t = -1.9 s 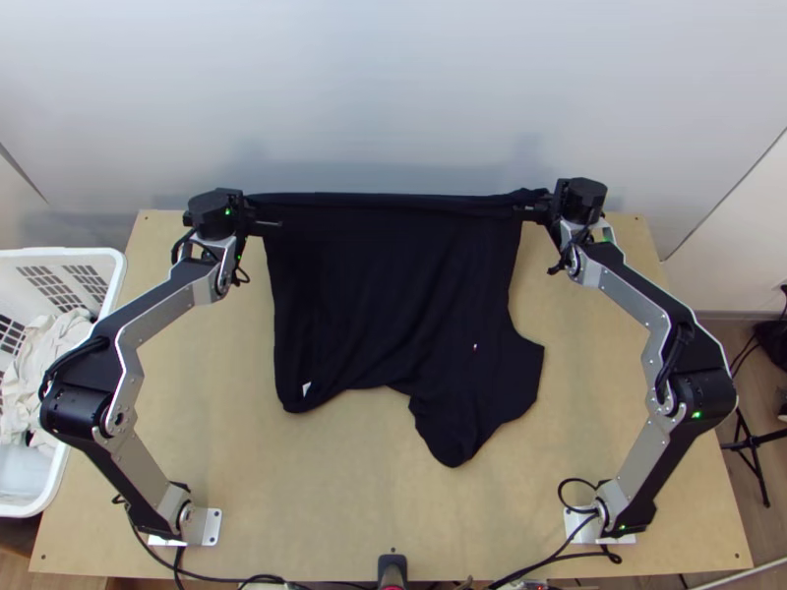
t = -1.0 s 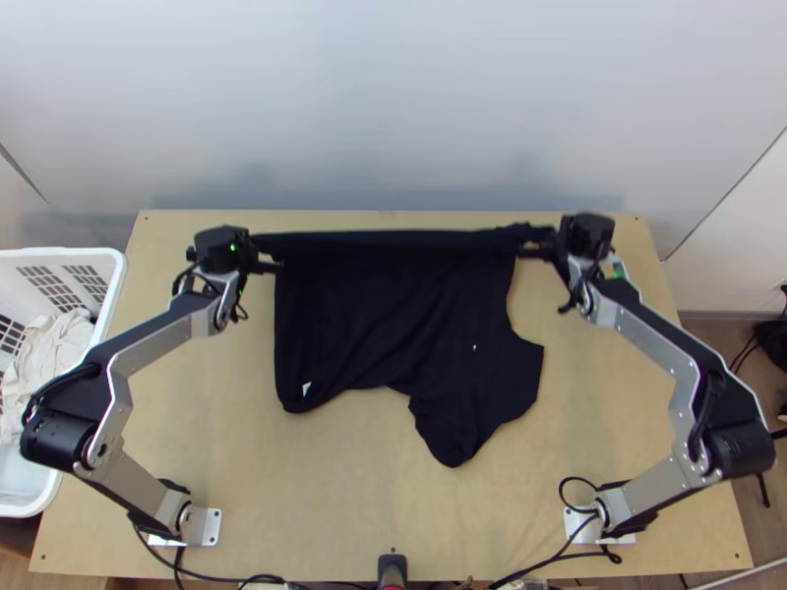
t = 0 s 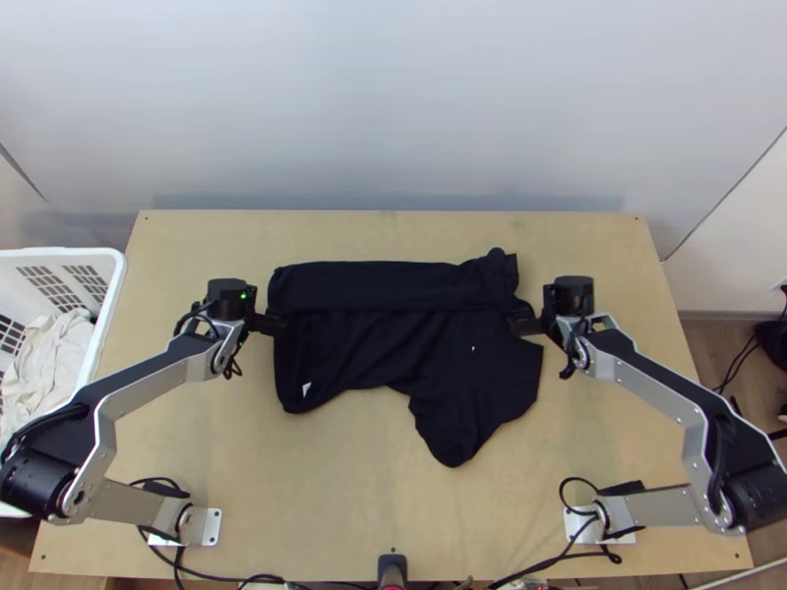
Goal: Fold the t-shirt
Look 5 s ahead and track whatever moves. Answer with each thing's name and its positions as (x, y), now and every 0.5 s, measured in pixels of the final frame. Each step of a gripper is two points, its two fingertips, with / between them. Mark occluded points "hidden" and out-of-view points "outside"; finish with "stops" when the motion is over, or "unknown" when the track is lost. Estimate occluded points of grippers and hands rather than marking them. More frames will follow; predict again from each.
dark navy t-shirt: (408, 339) (408, 339) (408, 339) (408, 339) (408, 339) (408, 339) (405, 337) (397, 334) stops
robot's left gripper: (234, 298)/(271, 308) (230, 279)/(269, 290) (254, 266)/(289, 274) (264, 268)/(297, 275) (271, 270)/(299, 276) (289, 273)/(289, 273) (265, 268)/(265, 268) (261, 264)/(261, 264) (251, 273)/(284, 268) (242, 294)/(278, 290) (235, 343)/(271, 344)
robot's right gripper: (522, 309)/(561, 304) (517, 275)/(559, 270) (500, 257)/(539, 250) (496, 252)/(534, 245) (485, 263)/(515, 257) (503, 260)/(504, 260) (529, 269)/(530, 269) (541, 265)/(547, 264) (518, 270)/(557, 269) (519, 300)/(557, 299) (499, 374)/(534, 361)

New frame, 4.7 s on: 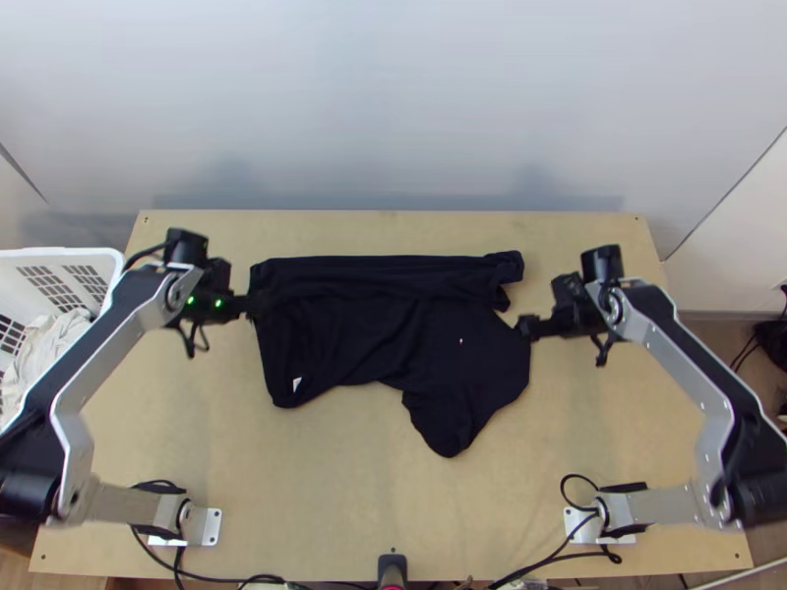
robot's left gripper: (239, 315)/(275, 313) (234, 355)/(270, 358) (247, 376)/(283, 380) (275, 390)/(308, 404) (281, 385)/(312, 402) (280, 380)/(311, 394) (278, 381)/(310, 393) (288, 384)/(292, 385) (274, 384)/(275, 385) (244, 394)/(246, 395) (236, 393)/(239, 393)
robot's right gripper: (513, 330)/(550, 325) (487, 406)/(520, 385) (473, 455)/(504, 428) (475, 465)/(506, 438) (474, 463)/(505, 437) (468, 459)/(501, 434) (455, 444)/(487, 421) (470, 440)/(473, 438) (494, 438)/(494, 437) (520, 429)/(520, 429) (543, 420)/(543, 420)

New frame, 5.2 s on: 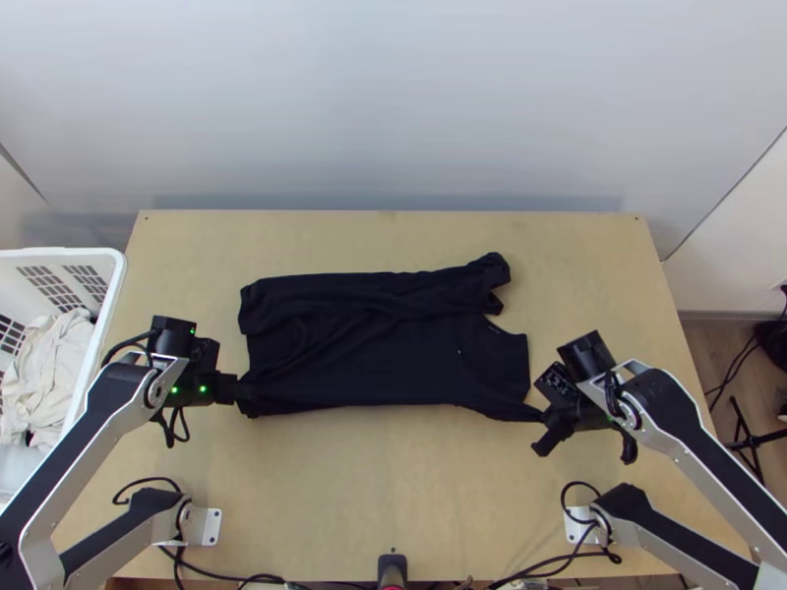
dark navy t-shirt: (385, 340) (382, 327) (380, 316) (380, 313) (380, 313) (380, 313) (380, 313) (380, 313) (380, 314) (383, 314) (388, 311)
robot's left gripper: (240, 389)/(243, 389) (237, 341)/(240, 341) (231, 288)/(233, 287) (238, 275)/(240, 275) (222, 295)/(256, 287) (221, 312)/(250, 297) (235, 316)/(259, 299) (249, 316)/(274, 302) (257, 321)/(277, 313) (274, 323)/(276, 323) (276, 289)/(278, 288)
robot's right gripper: (543, 416)/(543, 416) (535, 356)/(536, 356) (525, 292)/(525, 292) (507, 268)/(507, 268) (490, 270)/(526, 261) (543, 269)/(588, 264) (551, 289)/(597, 284) (546, 296)/(591, 289) (544, 297)/(590, 290) (539, 306)/(584, 299) (529, 318)/(573, 311)

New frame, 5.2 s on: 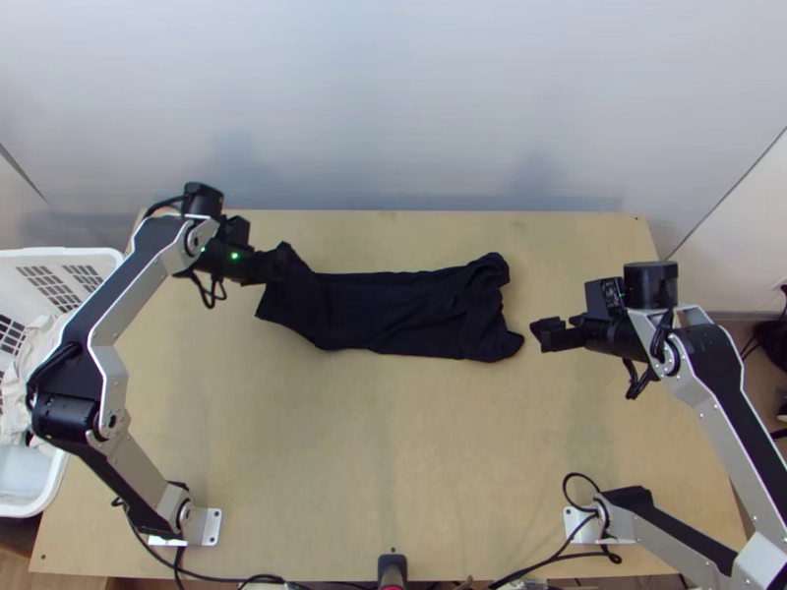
dark navy t-shirt: (390, 310) (408, 307) (425, 309) (432, 310) (439, 311) (446, 312) (446, 312) (446, 312) (443, 304) (513, 259) (600, 257)
robot's left gripper: (284, 280)/(287, 280) (330, 266)/(332, 266) (394, 274)/(397, 275) (451, 276)/(453, 277) (490, 286)/(517, 301) (448, 256)/(483, 266) (372, 245)/(407, 251) (334, 246)/(371, 252) (316, 251)/(355, 256) (295, 258)/(334, 263) (272, 270)/(311, 273)
robot's right gripper: (528, 325)/(572, 318) (527, 336)/(570, 330) (527, 344)/(569, 341) (526, 351)/(568, 349) (527, 356)/(568, 355) (523, 359)/(562, 361) (503, 331)/(539, 338) (467, 316)/(498, 322) (469, 307)/(472, 307) (539, 256)/(542, 256) (625, 264)/(628, 265)

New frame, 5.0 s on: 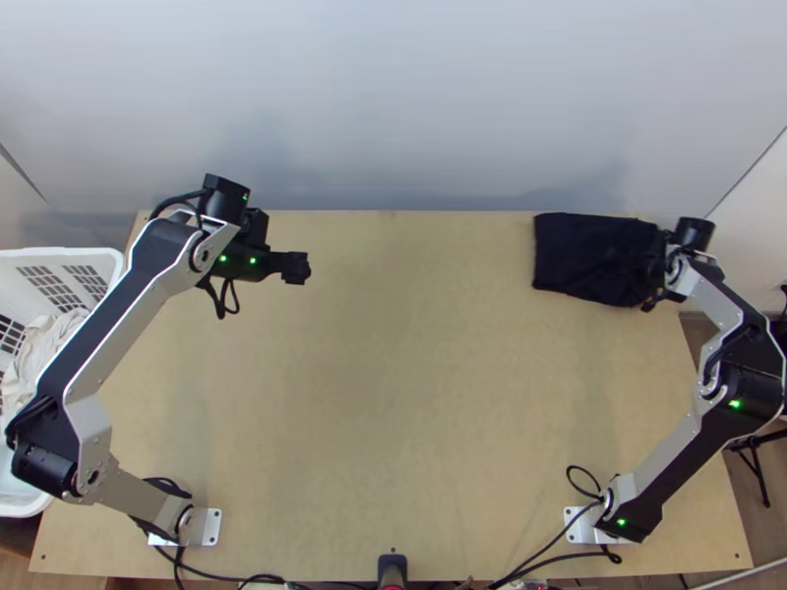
dark navy t-shirt: (600, 257) (628, 273) (629, 281) (625, 283) (626, 284) (625, 284) (625, 283) (625, 278) stops
robot's left gripper: (272, 270)/(311, 273) (259, 277)/(298, 278) (253, 288)/(292, 289) (246, 294)/(285, 293) (241, 297)/(281, 297) (234, 305)/(273, 303) (217, 314)/(256, 312) stops
robot's right gripper: (625, 264)/(628, 265) (660, 293)/(663, 294) (649, 306)/(653, 308) (607, 304)/(646, 319) (612, 314)/(657, 330) (607, 296)/(608, 297) (590, 291)/(590, 291) (589, 258)/(589, 258) (603, 241)/(603, 241) (622, 238)/(622, 238) (639, 259)/(639, 259)

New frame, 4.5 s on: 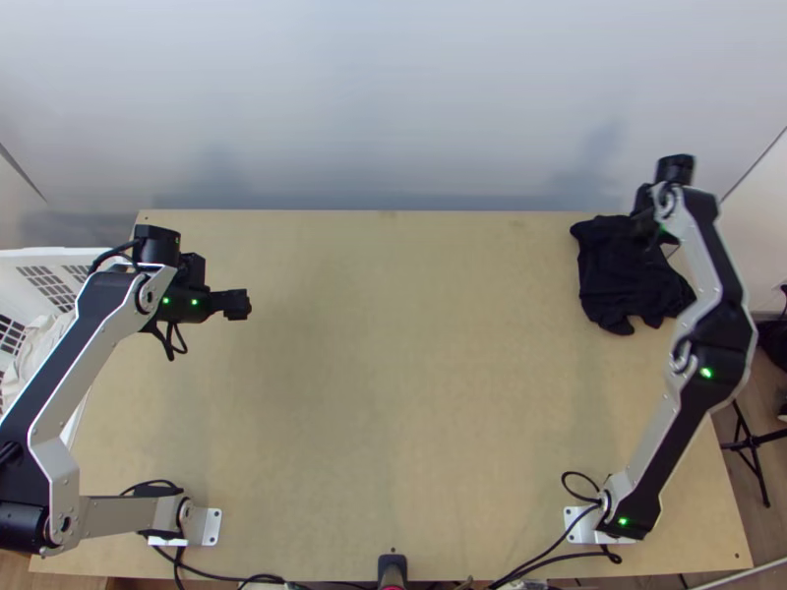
robot's left gripper: (213, 311)/(251, 309) (214, 314)/(253, 312) (209, 316)/(248, 313) (209, 315)/(249, 312) (211, 312)/(251, 309) (194, 320)/(235, 316) (174, 314)/(216, 313) (167, 308)/(210, 309) (172, 335)/(215, 336) (168, 353)/(213, 356) (166, 355)/(212, 358)
robot's right gripper: (622, 238)/(622, 238) (639, 259)/(639, 259) (627, 290)/(627, 290) (651, 311)/(651, 311) (636, 313)/(655, 321) (599, 263)/(644, 271) (565, 306)/(615, 302) (566, 328)/(620, 320) (565, 352)/(614, 348) (600, 351)/(651, 358) (610, 352)/(661, 361)

